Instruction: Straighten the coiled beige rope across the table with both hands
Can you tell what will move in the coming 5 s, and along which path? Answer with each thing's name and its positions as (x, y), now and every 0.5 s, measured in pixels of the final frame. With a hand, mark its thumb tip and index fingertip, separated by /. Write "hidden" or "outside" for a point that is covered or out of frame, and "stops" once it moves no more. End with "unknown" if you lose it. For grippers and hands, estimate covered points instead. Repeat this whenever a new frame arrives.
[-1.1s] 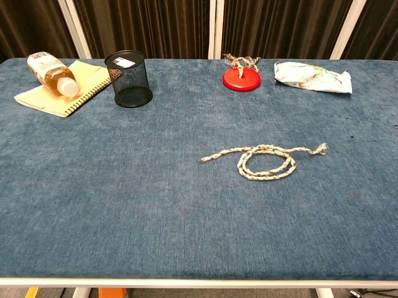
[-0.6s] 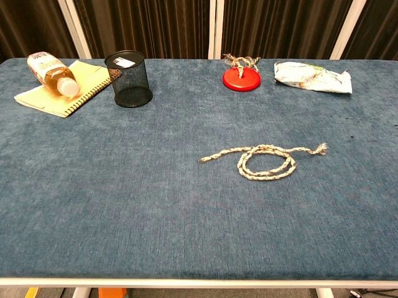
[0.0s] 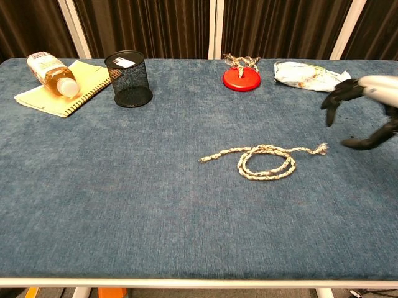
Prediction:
beige braided rope: (266, 160) (266, 159) (266, 159) (266, 157) (268, 153) (273, 148) (277, 145) (278, 145) (278, 145) (276, 144) (254, 142)
left robot hand: outside outside outside outside (6, 97)/(22, 55) (152, 124)/(163, 105) (200, 158)/(207, 142) (208, 161)/(212, 149) (212, 159)/(212, 152) (204, 153)/(204, 150) (128, 127)/(131, 121)
right robot hand: (341, 143)/(328, 126) (315, 152)/(310, 143) (311, 152)/(308, 148) (313, 146)/(311, 142) (321, 119)/(318, 115) (343, 110)/(341, 106) (356, 109)/(354, 105) (357, 109)/(355, 105) (357, 109)/(355, 105) (361, 108)/(359, 104) (384, 108)/(382, 104)

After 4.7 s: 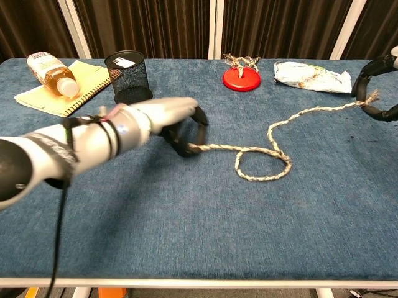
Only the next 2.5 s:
beige braided rope: (275, 143) (239, 142) (223, 142) (210, 143) (212, 146) (212, 147)
left robot hand: (198, 151)/(200, 147) (81, 112)/(86, 104) (49, 121)/(50, 116) (23, 132)/(24, 126) (26, 142)/(36, 129) outside
right robot hand: (363, 107)/(361, 104) (397, 109)/(397, 104) (397, 124)/(397, 119) (397, 140)/(394, 132) (396, 155)/(377, 136) outside

